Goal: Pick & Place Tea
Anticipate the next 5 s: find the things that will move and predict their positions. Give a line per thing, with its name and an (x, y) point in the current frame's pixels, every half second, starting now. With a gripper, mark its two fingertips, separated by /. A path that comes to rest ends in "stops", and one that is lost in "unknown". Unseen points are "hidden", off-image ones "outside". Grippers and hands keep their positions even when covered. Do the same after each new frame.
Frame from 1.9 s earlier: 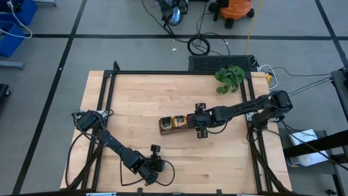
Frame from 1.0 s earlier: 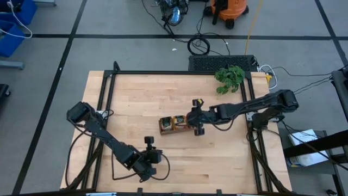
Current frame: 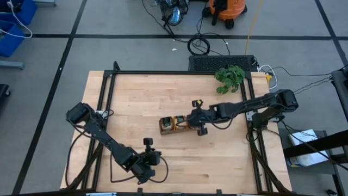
robot's right gripper: (190, 118)/(189, 115) (187, 115)/(187, 115) (194, 116)/(194, 116) (195, 114)/(195, 114) (194, 121)/(194, 117) (195, 120)/(194, 115) (195, 120)/(195, 116) (194, 118)/(194, 117) (195, 117)/(195, 117) (197, 117)/(197, 117) (196, 121)/(196, 120)

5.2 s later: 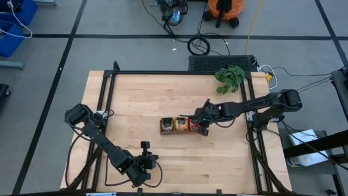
robot's left gripper: (159, 156)/(159, 157) (159, 156)/(159, 157) (154, 139)/(155, 140) (159, 131)/(159, 132) (158, 130)/(158, 132) (153, 124)/(153, 125) (135, 113)/(135, 115) (132, 120)/(132, 121) (135, 125)/(135, 126) stops
robot's right gripper: (197, 122)/(198, 119) (198, 119)/(200, 113) (209, 124)/(209, 124) (206, 130)/(206, 130) (202, 133)/(202, 133) (206, 124)/(206, 124) (215, 113)/(215, 113) (218, 114)/(218, 114) stops

